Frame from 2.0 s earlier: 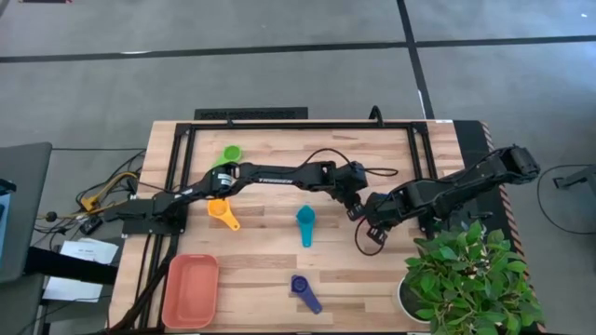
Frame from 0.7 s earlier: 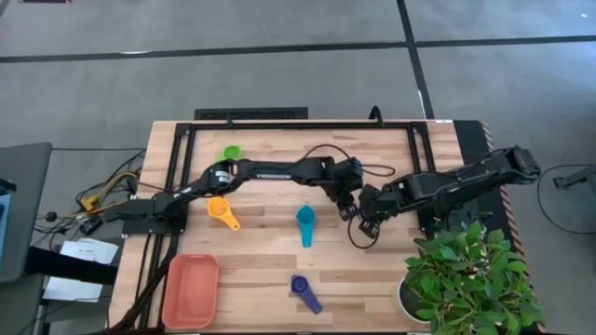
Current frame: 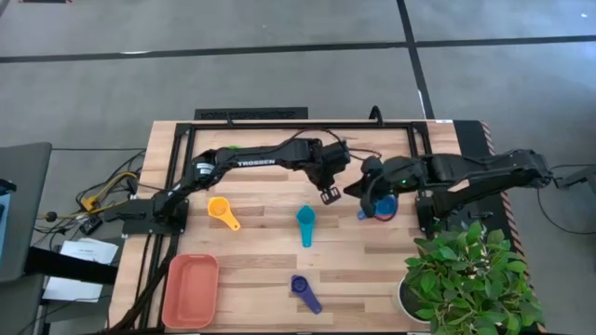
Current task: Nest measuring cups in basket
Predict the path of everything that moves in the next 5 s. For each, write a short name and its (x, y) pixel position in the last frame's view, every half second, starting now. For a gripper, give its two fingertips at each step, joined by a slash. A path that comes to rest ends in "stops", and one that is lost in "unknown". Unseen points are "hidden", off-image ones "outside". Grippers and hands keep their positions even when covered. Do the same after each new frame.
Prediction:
yellow measuring cup: (223, 212) (223, 212) (223, 212) (223, 212) (223, 212) (222, 212) (221, 212) (223, 212) (239, 214) (255, 216) (264, 199)
robot's left gripper: (328, 184)/(328, 184) (309, 186)/(309, 186) (254, 186)/(254, 186) (223, 184)/(229, 185) (213, 192)/(222, 194) (205, 200)/(214, 202) (203, 204)/(210, 205) (216, 204)/(220, 205) (227, 204)/(228, 204) (249, 202)/(249, 202) (260, 184)/(260, 184)
robot's right gripper: (344, 192)/(345, 190) (346, 187)/(346, 185) (339, 177)/(340, 174) (336, 178)/(337, 174) (335, 175)/(337, 171) (336, 177)/(337, 173) (336, 176)/(337, 173) (336, 176)/(337, 173) (336, 176)/(337, 173) (336, 169)/(338, 166) (335, 164)/(336, 163)

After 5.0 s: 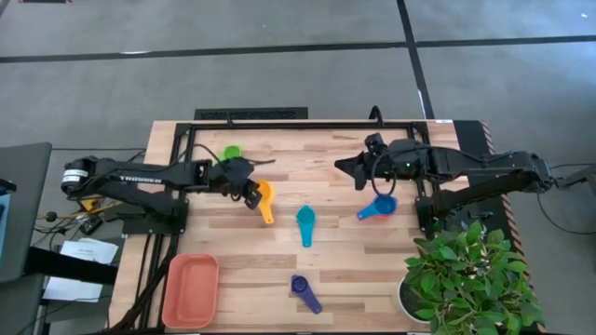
yellow measuring cup: (264, 199) (292, 190) (341, 187) (380, 187) (380, 193) (379, 200) (378, 205) (380, 209) stops
robot's left gripper: (260, 184)/(260, 184) (290, 175)/(290, 175) (348, 167)/(348, 167) (380, 174)/(381, 174) (382, 184)/(382, 184) (387, 188)/(387, 188) (383, 192)/(383, 192) (383, 191)/(383, 193) (379, 187)/(380, 193) (352, 186)/(353, 189) (361, 199)/(361, 201)
robot's right gripper: (335, 164)/(336, 163) (349, 194)/(350, 194) (397, 198)/(397, 198) (413, 205)/(413, 205) (406, 201)/(406, 201) (399, 204)/(399, 204) (394, 201)/(394, 201) (393, 201)/(394, 201) (392, 201)/(393, 201) (396, 221)/(396, 221) (391, 224)/(391, 224)

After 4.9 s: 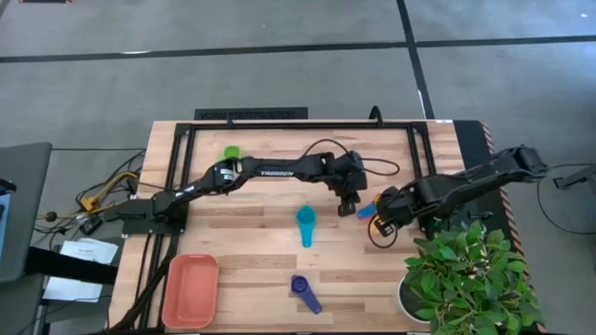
robot's left gripper: (360, 199)/(360, 200) (360, 205)/(360, 206) (361, 213)/(361, 215) (361, 205)/(361, 207) (361, 203)/(361, 205) (354, 201)/(355, 203) (316, 191)/(316, 192) (309, 179)/(310, 181) (315, 188)/(316, 189) (298, 185)/(298, 185) (241, 159)/(243, 160)
robot's right gripper: (392, 224)/(392, 224) (377, 223)/(377, 223) (373, 219)/(373, 219) (377, 228)/(377, 228) (370, 223)/(370, 223) (367, 221)/(368, 221) (368, 203)/(370, 201) (380, 197)/(385, 194) (376, 194)/(382, 189) (370, 187)/(375, 182) (363, 179)/(367, 175)

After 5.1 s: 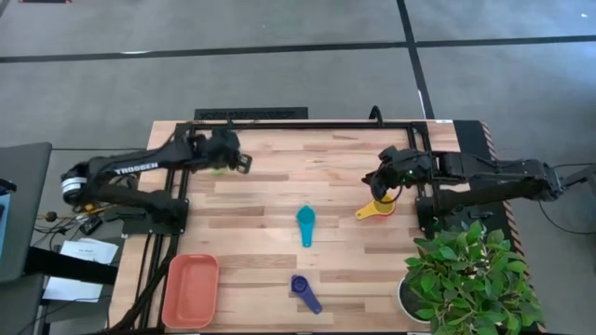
green measuring cup: (227, 158) (227, 158) (227, 158) (227, 158) (228, 158) (239, 150) (271, 151) (310, 168) (347, 181) (370, 194) (374, 199)
robot's left gripper: (235, 153)/(239, 154) (229, 147)/(238, 150) (230, 151)/(238, 155) (222, 146)/(230, 150) (228, 152)/(229, 153) (233, 144)/(233, 144) (268, 146)/(268, 146) (303, 160)/(303, 160) (347, 172)/(347, 172) (373, 184)/(373, 184) (373, 191)/(373, 191)
robot's right gripper: (362, 181)/(366, 177) (362, 192)/(366, 189) (362, 191)/(366, 189) (361, 189)/(365, 187) (361, 189)/(365, 187) (362, 189)/(366, 187) (362, 181)/(365, 179) (365, 171)/(367, 170) (375, 172)/(375, 172) (382, 170)/(382, 170) (385, 175)/(385, 175)

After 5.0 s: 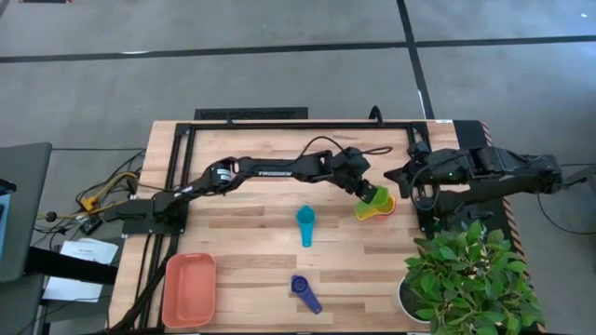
green measuring cup: (374, 199) (375, 199) (378, 199) (376, 199) (378, 199) (380, 202) (381, 208) stops
robot's left gripper: (373, 191)/(373, 191) (372, 190)/(372, 190) (376, 191)/(376, 191) (372, 191)/(372, 191) (376, 190)/(377, 190) (378, 199)/(381, 199) (374, 194)/(379, 197) (350, 185)/(351, 187) (352, 199)/(352, 199) (356, 201)/(356, 201) (355, 206)/(355, 206)
robot's right gripper: (385, 175)/(385, 175) (384, 175)/(385, 175) (385, 176)/(386, 175) (386, 176)/(386, 175) (386, 176)/(386, 175) (385, 175)/(386, 175) (386, 176)/(386, 176) (393, 206)/(393, 206) (387, 225)/(387, 225) (377, 226)/(377, 226) (369, 223)/(369, 222)

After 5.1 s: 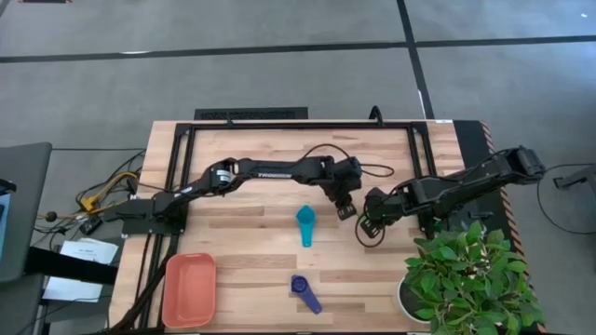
teal measuring cup: (305, 224) (305, 224) (305, 224) (305, 224) (304, 224) (327, 213) (346, 206) (365, 199) (377, 197) (378, 205) (378, 207)
robot's left gripper: (351, 204)/(351, 204) (319, 187)/(319, 187) (300, 191)/(300, 191) (301, 205)/(304, 210) (302, 206)/(303, 208) (328, 195)/(328, 195) (349, 174)/(349, 174) (372, 179)/(372, 179) (381, 181)/(381, 181) (386, 189)/(386, 189) (382, 187)/(382, 188)
robot's right gripper: (369, 225)/(369, 224) (362, 213)/(363, 212) (362, 196)/(363, 196) (360, 195)/(364, 194) (361, 201)/(364, 200) (366, 198)/(368, 196) (374, 191)/(377, 189) (375, 197)/(378, 196) (375, 196)/(378, 195) (372, 192)/(375, 191) (372, 192)/(374, 191)

